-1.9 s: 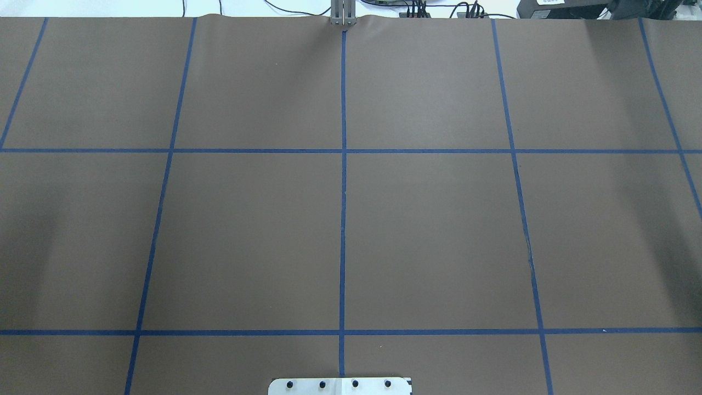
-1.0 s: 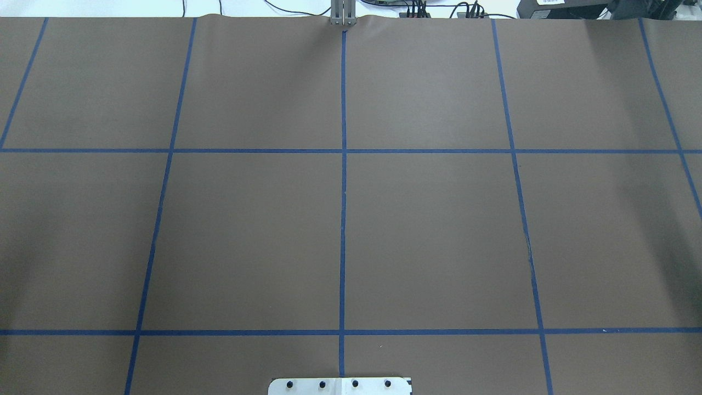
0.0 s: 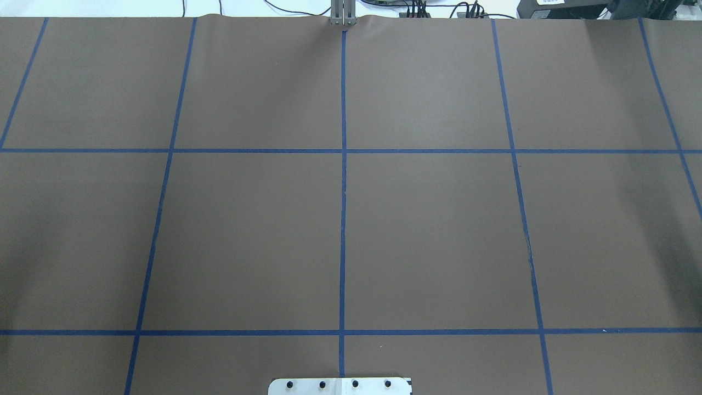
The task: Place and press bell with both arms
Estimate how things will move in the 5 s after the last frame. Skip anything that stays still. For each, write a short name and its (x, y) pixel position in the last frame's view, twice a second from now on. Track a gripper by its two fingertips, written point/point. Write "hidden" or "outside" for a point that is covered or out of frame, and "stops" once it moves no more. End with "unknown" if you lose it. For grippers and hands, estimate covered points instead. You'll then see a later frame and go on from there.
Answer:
light blue bell: hidden hidden hidden hidden hidden (10, 339) (99, 283) (210, 231) (313, 194) (335, 204) (339, 216)
robot's left gripper: outside outside outside outside outside outside (85, 288)/(115, 286) (209, 218)/(240, 215) (298, 197)/(329, 196) (324, 215)/(353, 213) (326, 222)/(354, 220)

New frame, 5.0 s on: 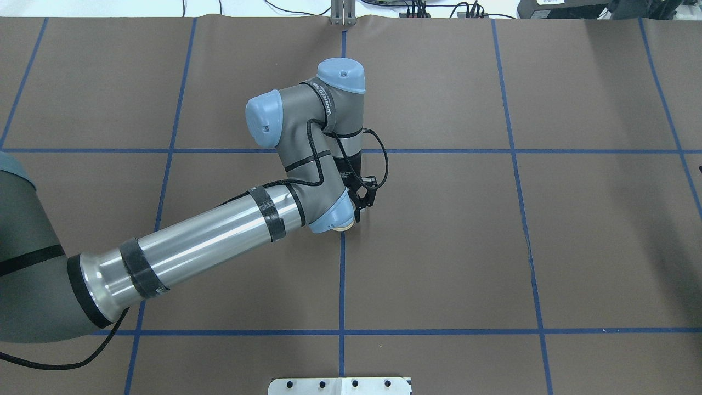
robot's left gripper: (326, 222)/(354, 220) (324, 221)/(357, 219) (318, 192)/(360, 188) (236, 162)/(278, 157) (116, 147)/(156, 148) (39, 141)/(77, 146) (15, 143)/(53, 150) (10, 145)/(50, 152) stops
robot's right gripper: outside (701, 172)/outside (685, 164)/outside (604, 132)/(642, 125) (475, 145)/(515, 145) (394, 188)/(401, 189) (336, 200)/(336, 200) (314, 203)/(314, 203) (331, 200)/(331, 200) (336, 206)/(336, 206) (337, 210)/(337, 210)

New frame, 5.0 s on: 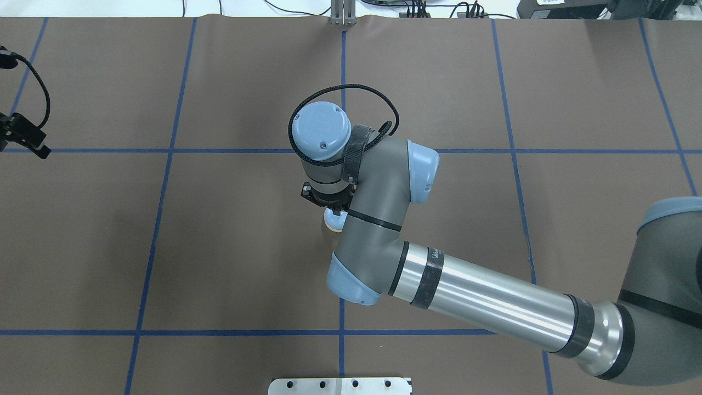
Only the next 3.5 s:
robot's left gripper: (6, 147)/(46, 154) (6, 146)/(46, 154) (6, 146)/(46, 153) (6, 146)/(45, 153) outside/(39, 156) outside outside outside
robot's right gripper: (337, 210)/(337, 210) (338, 212)/(338, 212) (343, 205)/(343, 205) (451, 177)/(451, 177) (596, 149)/(596, 149) (697, 144)/(697, 144) outside outside

